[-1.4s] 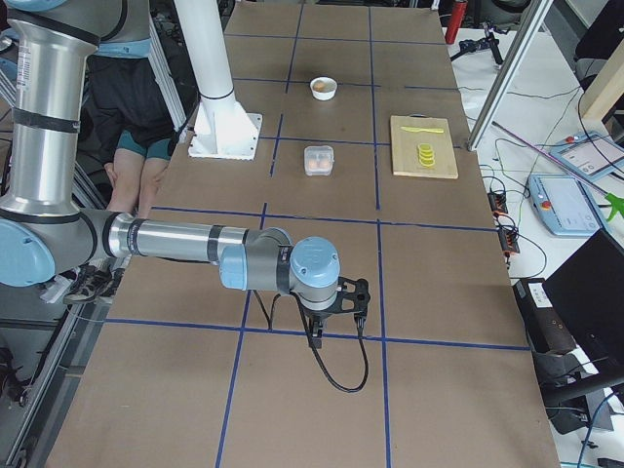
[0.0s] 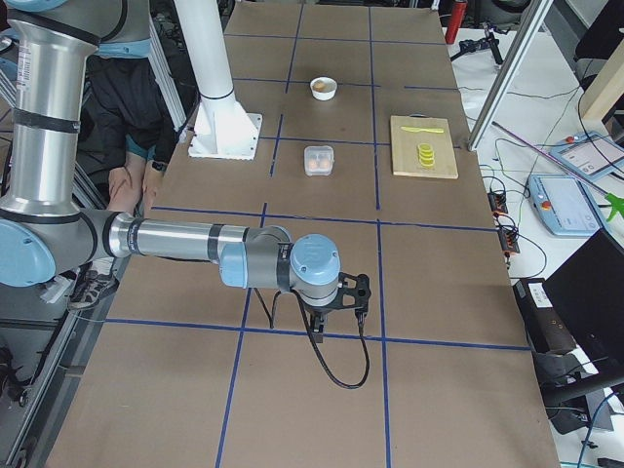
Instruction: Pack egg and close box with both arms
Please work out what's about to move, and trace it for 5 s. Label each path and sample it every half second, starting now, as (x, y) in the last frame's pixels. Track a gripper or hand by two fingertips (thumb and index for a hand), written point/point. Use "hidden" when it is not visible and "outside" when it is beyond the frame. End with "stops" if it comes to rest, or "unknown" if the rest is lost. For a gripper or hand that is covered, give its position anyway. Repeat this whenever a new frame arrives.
human hand on the left: (129, 183)/(118, 196) (127, 189)/(118, 200) (125, 195)/(117, 205) (124, 199)/(117, 208) (124, 200)/(117, 208) (121, 199)/(113, 207) (116, 189)/(110, 199) (117, 179)/(109, 190) (119, 169)/(107, 180) (119, 163)/(106, 174) (116, 173)/(107, 184)
robot's left gripper: outside (368, 15)/(365, 20) (342, 49)/(346, 56) (329, 67)/(334, 75) (326, 72)/(330, 82) (325, 76)/(329, 85) (324, 78)/(328, 88) (322, 80)/(325, 90) stops

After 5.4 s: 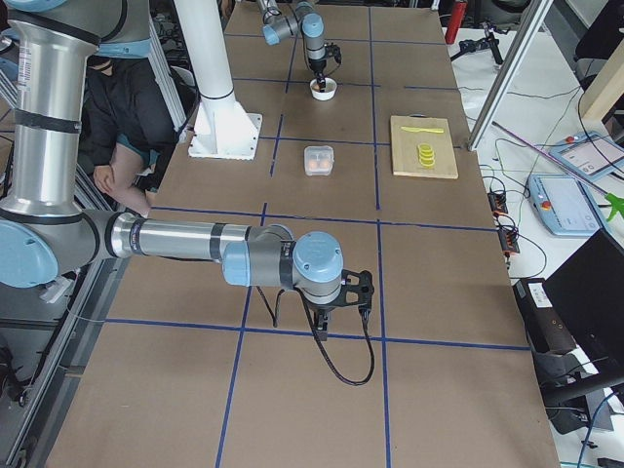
brown egg: (321, 88) (325, 88) (329, 89) (331, 101) (331, 126) (327, 141) (324, 149) (324, 152) (324, 155) hidden hidden
robot's left gripper: (322, 84)/(325, 90) (324, 78)/(326, 84) (329, 73)/(332, 79) (340, 97)/(344, 100) (338, 124)/(339, 126) (332, 139)/(331, 141) (328, 145)/(327, 147) (327, 146)/(325, 148) (327, 140)/(323, 144) (336, 126)/(333, 130) (348, 101)/(343, 108)
robot's right gripper: (325, 294)/(323, 330) (326, 294)/(323, 330) (334, 282)/(333, 318) (336, 276)/(336, 311) (337, 273)/(337, 308) (341, 269)/(340, 304) (341, 269)/(340, 305) (341, 270)/(340, 305) (341, 270)/(340, 305) (343, 257)/(342, 291) (350, 223)/(347, 251)

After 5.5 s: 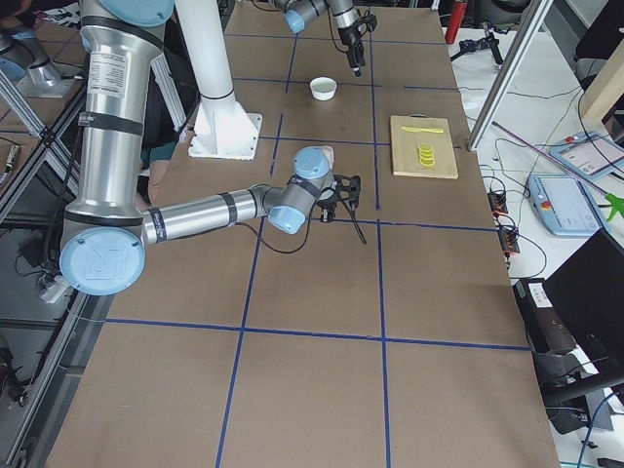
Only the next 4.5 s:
robot's left gripper: (365, 66)/(361, 76) (373, 43)/(369, 54) (375, 38)/(371, 49) (374, 39)/(370, 50) (373, 31)/(368, 43) (384, 5)/(377, 16) outside/(378, 0) outside outside outside
robot's right gripper: (334, 206)/(333, 217) (318, 177)/(318, 177) (315, 151)/(315, 151) (319, 119)/(319, 119) (339, 105)/(336, 121) (366, 126)/(364, 148) (373, 176)/(377, 201) (365, 263)/(377, 294) (342, 308)/(348, 344) (336, 318)/(339, 356)

